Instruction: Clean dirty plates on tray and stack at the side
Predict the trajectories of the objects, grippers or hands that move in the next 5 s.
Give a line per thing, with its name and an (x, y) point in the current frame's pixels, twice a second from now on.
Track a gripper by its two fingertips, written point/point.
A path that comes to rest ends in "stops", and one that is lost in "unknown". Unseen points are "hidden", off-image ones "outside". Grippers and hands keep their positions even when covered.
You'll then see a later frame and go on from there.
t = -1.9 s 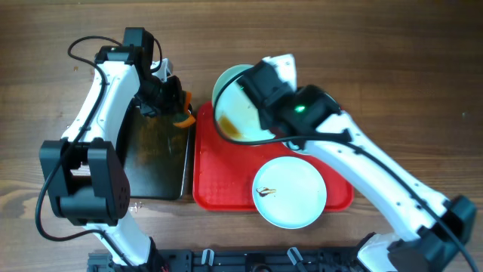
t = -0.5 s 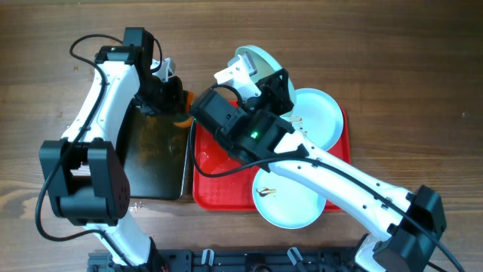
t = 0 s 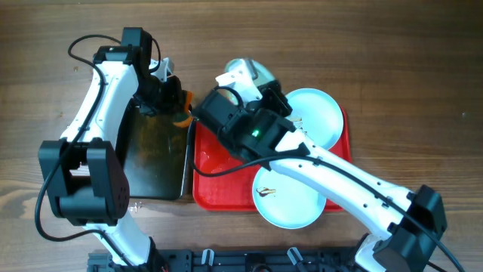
pale green plate: (254, 91) (308, 75) (401, 83) (409, 105) (409, 112) (413, 115) (417, 117) stops
orange and green sponge: (183, 110) (183, 110) (183, 110) (183, 112) (175, 118) (163, 124) (152, 131) (168, 165) (171, 153) stops
robot's left gripper: (182, 107)/(182, 107) (182, 108)/(182, 108) (182, 108)/(182, 108) (182, 110)/(182, 110) (182, 111)/(182, 111) (179, 110)/(179, 110) (150, 120)/(150, 120) (168, 155)/(168, 155) (169, 143)/(170, 143) stops
robot's right gripper: (275, 85)/(276, 85) (332, 85)/(333, 85) (441, 105)/(441, 105) (432, 133)/(432, 133) (430, 139)/(439, 156) (439, 112)/(455, 140) (376, 82)/(402, 103) (342, 89)/(368, 103) (339, 104)/(363, 116) (336, 117)/(349, 123) (321, 171)/(333, 177)

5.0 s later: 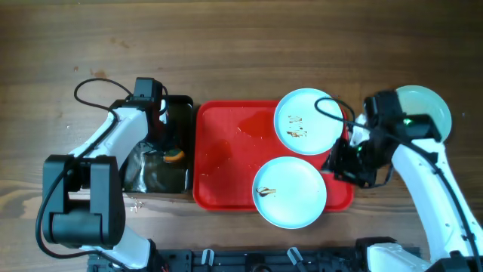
pale blue plate with sauce smear: (289, 193) (289, 193) (285, 190) (279, 185) (273, 181) (270, 178) (269, 176) (268, 174) (265, 171) stops
pale blue plate with brown specks: (309, 122) (309, 122) (310, 119) (312, 115) (314, 111) (315, 109) (315, 109) (315, 109) (315, 109) (315, 109) (312, 114)
orange and green sponge: (173, 154) (173, 154) (186, 153) (207, 151) (228, 150) (247, 155) (265, 166) (284, 177) (265, 170) (245, 162) (249, 170)
robot's left gripper: (172, 144)/(172, 144) (172, 144)/(172, 144) (172, 144)/(172, 144) (174, 137)/(174, 137) (211, 138)/(211, 138) (255, 175)/(256, 175) (271, 168)/(271, 168) (286, 179)/(286, 179) (251, 165)/(251, 165) (231, 155)/(231, 155) (251, 170)/(251, 170)
robot's right gripper: (321, 171)/(333, 177) (314, 197)/(329, 207) (316, 203)/(317, 203) (316, 199)/(316, 200) (304, 196)/(304, 196) (296, 190)/(296, 190) (296, 190)/(296, 190) (296, 191)/(297, 191) (297, 190)/(297, 191) (296, 190)/(296, 191) (280, 171)/(304, 189)

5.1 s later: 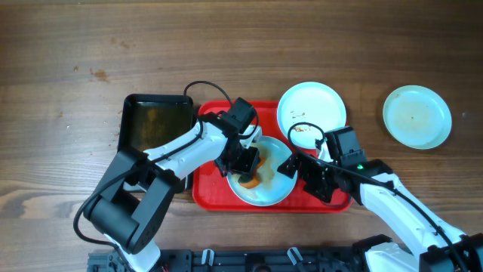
pale blue plate with sauce smear: (262, 171) (261, 172) (256, 169) (253, 166) (254, 161) (258, 162) (258, 166) (257, 165) (251, 172) (250, 172) (257, 163)
orange and green sponge: (251, 172) (250, 174) (250, 174) (242, 169) (235, 158) (243, 159) (253, 165) (254, 152) (234, 164) (226, 174) (236, 158)
robot's left gripper: (252, 171)/(252, 171) (252, 173)/(252, 173) (253, 175)/(253, 175) (229, 166)/(229, 166) (231, 145)/(231, 146) (234, 156)/(234, 156) (266, 162)/(266, 162) (254, 146)/(254, 146) (230, 156)/(230, 156) (218, 173)/(218, 173) (242, 148)/(242, 148)
robot's right gripper: (279, 170)/(303, 187) (286, 178)/(291, 182) (283, 182)/(284, 182) (281, 184)/(282, 184) (280, 184)/(280, 184) (282, 187)/(282, 187) stops

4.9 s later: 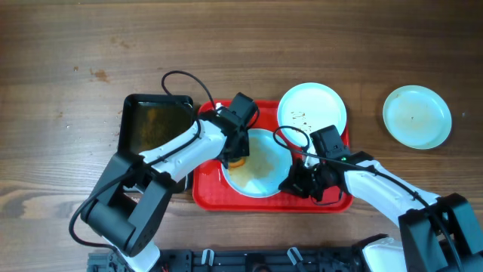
pale blue plate with sauce smear: (257, 163) (257, 162) (257, 161) (257, 166) (257, 172) (255, 172) (254, 171) (254, 169) (256, 168) (266, 164) (286, 150)
orange and green sponge: (235, 159) (239, 155) (242, 150) (257, 158) (258, 169) (237, 170) (235, 165) (234, 167) (222, 158) (183, 147) (190, 145)
robot's left gripper: (237, 149)/(237, 149) (254, 141)/(254, 141) (247, 132)/(247, 132) (251, 150)/(251, 150) (264, 173)/(264, 173) (223, 160)/(223, 160) (233, 157)/(233, 157) (233, 158)/(233, 158) (226, 149)/(226, 149) (174, 135)/(174, 135) (175, 133)/(175, 133)
robot's right gripper: (281, 189)/(282, 190) (284, 190)/(284, 191) (285, 185)/(285, 185) (285, 191)/(285, 191) (285, 191)/(285, 191) (281, 188)/(281, 188) (278, 188)/(285, 192) (282, 186)/(283, 186) (282, 186)/(283, 186) (299, 179)/(300, 179) (319, 157)/(319, 157)

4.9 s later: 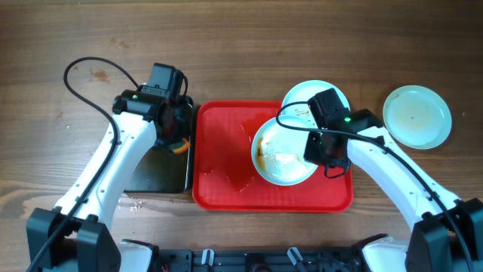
pale blue plate with sauce smear: (286, 150) (286, 149) (286, 148) (290, 143) (292, 140) (287, 150) (288, 152) (288, 133) (290, 118) (296, 113) (295, 113)
pale blue plate with brown specks: (315, 113) (315, 113) (316, 113) (319, 114) (322, 116) (331, 138) (332, 149) stops
orange and green sponge: (180, 144) (230, 148) (269, 150) (269, 143) (274, 128) (267, 141) (266, 138) (228, 148) (195, 154) (179, 151) (182, 145)
black water tub: (155, 144) (155, 144) (155, 144) (155, 144) (155, 144) (155, 144) (155, 144) (155, 144) (151, 143) (134, 142) (124, 140)
robot's left gripper: (174, 133)/(174, 133) (217, 139)/(217, 139) (274, 152)/(274, 152) (267, 135)/(267, 135) (276, 117)/(276, 117) (268, 136)/(268, 136) (268, 134)/(269, 134) (203, 130)/(203, 130) (197, 150)/(197, 150) (166, 145)/(166, 145) (180, 140)/(180, 140)
robot's right gripper: (319, 159)/(320, 159) (319, 153)/(319, 153) (320, 154)/(320, 154) (321, 155)/(322, 155) (323, 154)/(323, 154) (323, 155)/(323, 155) (323, 156)/(324, 156) (321, 148)/(321, 148) (326, 113)/(327, 113) (345, 108)/(345, 108) (327, 102)/(327, 102)

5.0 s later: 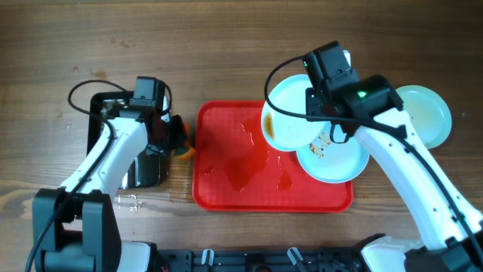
pale blue plate with sauce smear: (295, 113) (291, 116) (306, 101) (293, 128) (280, 155) (272, 170) (272, 170) (268, 169) (256, 166) (255, 163) (263, 153)
orange and green sponge: (182, 145) (147, 151) (128, 163) (130, 162) (131, 161) (132, 160) stops
robot's left gripper: (180, 140)/(180, 140) (136, 141)/(136, 141) (118, 156)/(118, 155) (120, 155)/(120, 155) (121, 153)/(121, 153) (124, 153)/(124, 153) stops
robot's right gripper: (327, 102)/(327, 102) (323, 103)/(323, 103) (334, 88)/(334, 88) (322, 116)/(323, 116) (309, 119)/(311, 119) (238, 133)/(269, 142) (278, 179)/(303, 192) (285, 191)/(316, 209) (272, 192)/(279, 198) (274, 193)/(274, 194) (291, 154)/(291, 154)

